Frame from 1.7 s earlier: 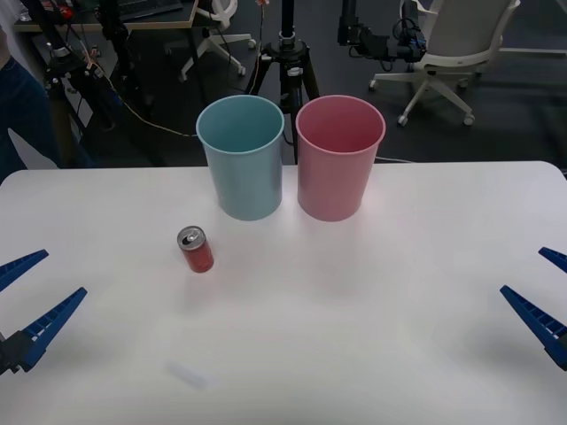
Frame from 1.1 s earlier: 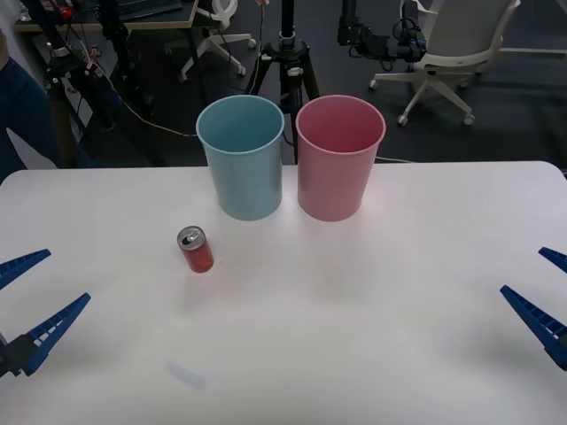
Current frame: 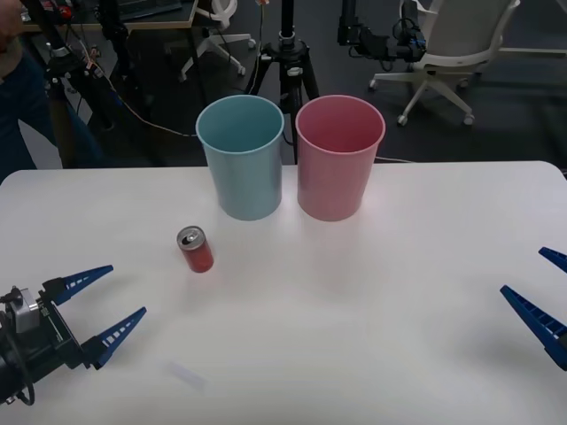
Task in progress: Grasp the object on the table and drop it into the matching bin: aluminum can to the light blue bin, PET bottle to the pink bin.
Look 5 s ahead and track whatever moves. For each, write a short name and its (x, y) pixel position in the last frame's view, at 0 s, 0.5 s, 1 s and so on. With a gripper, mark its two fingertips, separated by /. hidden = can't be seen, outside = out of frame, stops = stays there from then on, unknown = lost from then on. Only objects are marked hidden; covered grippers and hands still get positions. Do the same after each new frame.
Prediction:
red aluminum can: (196, 249) (196, 249) (196, 249) (196, 249) (196, 249) (196, 249) (196, 249) (196, 249) (194, 250) (190, 251) (171, 256)
robot's left gripper: (141, 308)/(110, 270) (155, 299)/(126, 263) (171, 286)/(140, 252) (191, 274)/(158, 242) (204, 264)/(169, 234) (217, 256)/(182, 227) (222, 253)/(187, 225) (220, 249)/(193, 227) (208, 239)/(206, 237) (204, 238)/(202, 237) (185, 242)/(183, 241)

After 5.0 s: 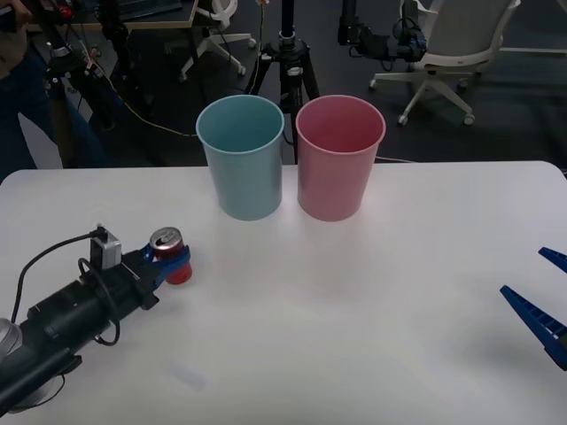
red aluminum can: (171, 256) (155, 242) (142, 216) (149, 165) (172, 118) (210, 88) (231, 75) (234, 73) hidden hidden hidden
robot's left gripper: (185, 242)/(183, 241) (169, 229)/(166, 227) (159, 201)/(157, 199) (162, 151)/(159, 148) (192, 99)/(189, 96) (233, 74)/(230, 72) (252, 58)/(249, 56) (250, 59)/(247, 57) (263, 64)/(235, 50) (277, 69)/(234, 48) (276, 70)/(234, 47)

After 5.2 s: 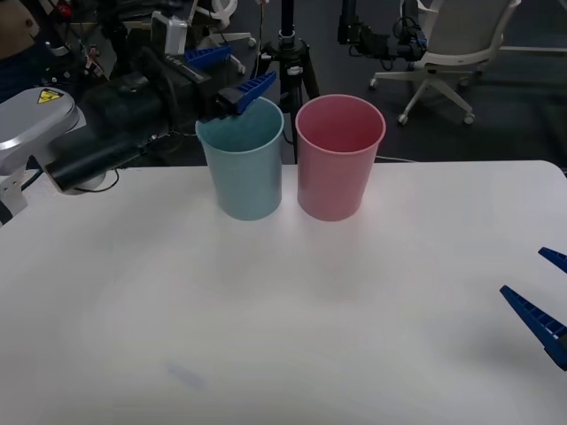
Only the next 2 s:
robot's left gripper: (267, 77)/(227, 52) (225, 105)/(186, 72) (176, 131)/(135, 96) (139, 184)/(97, 146) (131, 238)/(91, 199)

